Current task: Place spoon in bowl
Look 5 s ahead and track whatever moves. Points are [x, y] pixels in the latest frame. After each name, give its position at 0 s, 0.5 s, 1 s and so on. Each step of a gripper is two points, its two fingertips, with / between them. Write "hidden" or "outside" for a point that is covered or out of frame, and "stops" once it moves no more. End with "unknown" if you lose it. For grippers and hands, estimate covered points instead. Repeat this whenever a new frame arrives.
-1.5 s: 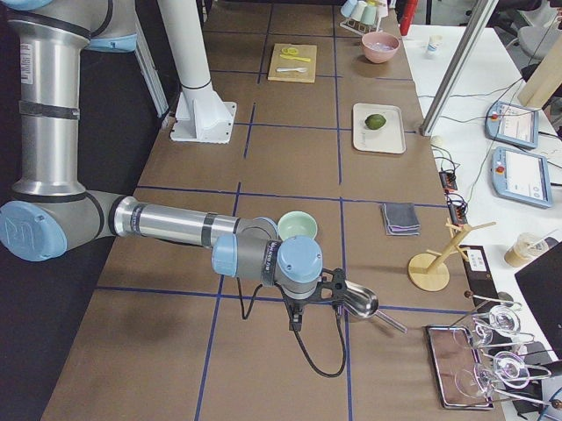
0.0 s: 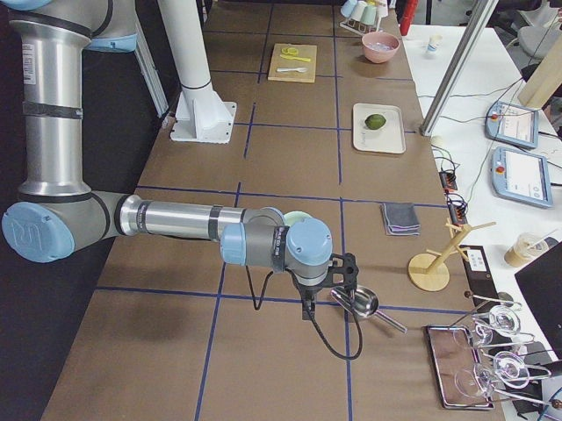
light green bowl: [298, 227] [298, 227] [298, 227] [298, 227] [298, 227] [298, 227] [302, 201] [306, 165] [299, 136] [293, 115] [294, 117]
robot's right gripper: [308, 278]/[307, 311] [319, 259]/[319, 291] [316, 236]/[315, 265] [302, 231]/[300, 257] [296, 237]/[294, 261] [297, 241]/[296, 252] [298, 228]/[298, 229] [305, 177]/[305, 178] [301, 134]/[301, 135] [290, 125]/[290, 126] [292, 125]/[291, 125]

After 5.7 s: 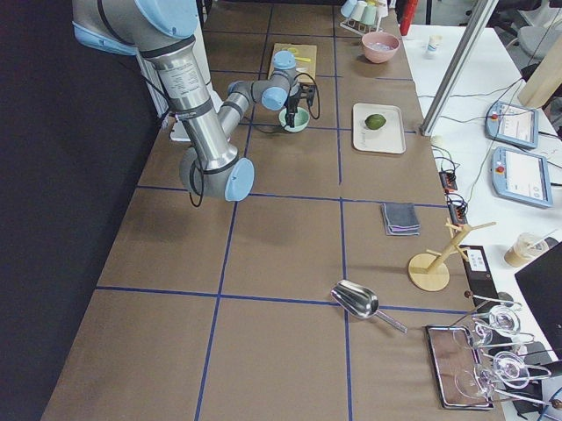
robot's left gripper: outside outside [312, 2]/[313, 9] [304, 31]/[306, 39] [295, 50]/[297, 59] [295, 59]/[297, 68] [294, 62]/[296, 71] [294, 62]/[295, 71] [294, 63]/[295, 72] [293, 64]/[294, 72] [293, 68]/[294, 70]
robot's right gripper: [295, 114]/[292, 126] [301, 112]/[298, 127] [313, 117]/[313, 133] [323, 133]/[326, 151] [327, 151]/[331, 171] [326, 156]/[331, 176] stops

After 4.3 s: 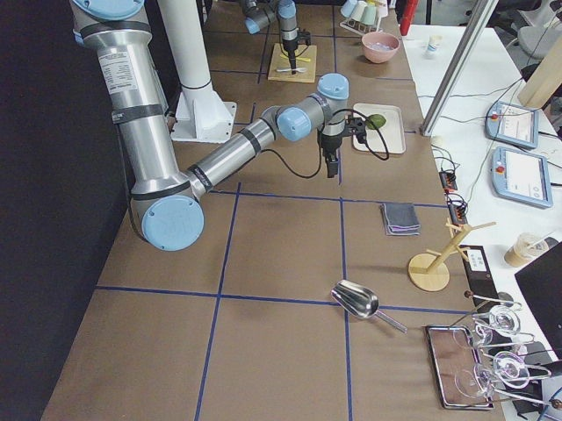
white plastic spoon: [292, 70] [290, 67] [288, 65] [287, 63] hidden hidden hidden hidden hidden hidden [286, 120]
robot's left gripper: [293, 63]/[294, 72] [293, 67]/[294, 71] [291, 67]/[291, 68] [290, 60]/[290, 61] [294, 76]/[294, 78] [293, 108]/[294, 109] [293, 110]/[294, 112] [289, 109]/[290, 111] [287, 102]/[289, 110] [291, 72]/[291, 82] [310, 39]/[308, 49]
robot's right gripper: [326, 156]/[330, 176] [326, 157]/[330, 177] [326, 156]/[330, 176] [327, 157]/[331, 177] [326, 162]/[330, 182] [326, 163]/[329, 184] [326, 163]/[330, 184] [326, 163]/[330, 184] [326, 163]/[330, 184] [326, 173]/[330, 195] [320, 209]/[327, 235]

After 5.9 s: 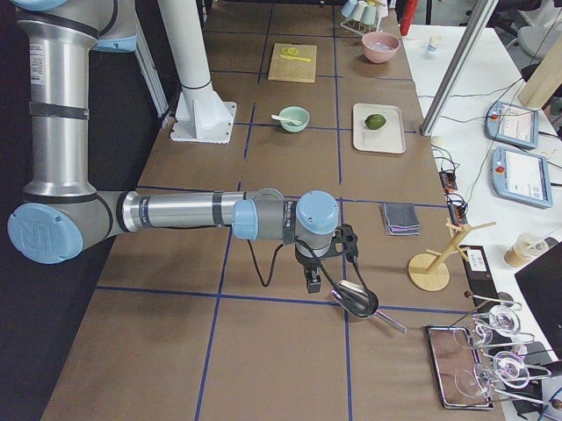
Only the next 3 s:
robot's left gripper: outside/[322, 6] outside outside stops
robot's right gripper: [305, 254]/[311, 285] [306, 257]/[310, 288] [306, 255]/[308, 286] [305, 253]/[306, 284] [305, 254]/[306, 285] [306, 260]/[307, 291] [305, 264]/[305, 296]

